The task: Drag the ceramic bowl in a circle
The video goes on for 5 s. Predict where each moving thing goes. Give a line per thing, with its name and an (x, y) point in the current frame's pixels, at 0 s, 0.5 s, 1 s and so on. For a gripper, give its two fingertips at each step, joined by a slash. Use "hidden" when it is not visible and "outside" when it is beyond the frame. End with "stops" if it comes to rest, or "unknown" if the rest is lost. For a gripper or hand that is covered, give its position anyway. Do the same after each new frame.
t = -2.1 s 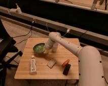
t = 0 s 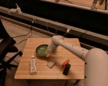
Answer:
green ceramic bowl: (42, 51) (39, 49) (39, 48) (39, 48) (38, 47) (38, 46) (38, 45) (39, 45) (40, 46) stops
robot's right gripper: (47, 56)/(47, 55) (44, 54)/(44, 54) (40, 53)/(39, 52) (40, 49)/(39, 48) (42, 51)/(40, 48) (42, 50)/(40, 47) (43, 51)/(41, 48) (44, 51)/(43, 48) (45, 51)/(44, 48) (47, 51)/(45, 48) (46, 51)/(44, 48)

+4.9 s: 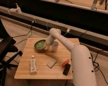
green ceramic bowl: (41, 46) (40, 46) (39, 47) (35, 48) (33, 45) (32, 43) (32, 44) (34, 44) (35, 45) (35, 45) (36, 45)
robot's right gripper: (46, 51)/(44, 48) (46, 51)/(46, 50) (44, 52)/(44, 51) (41, 52)/(40, 51) (38, 49)/(38, 48) (38, 47)/(36, 45) (39, 48)/(36, 45) (41, 48)/(39, 46) (41, 49)/(39, 46) (42, 49)/(40, 46) (42, 50)/(40, 47)

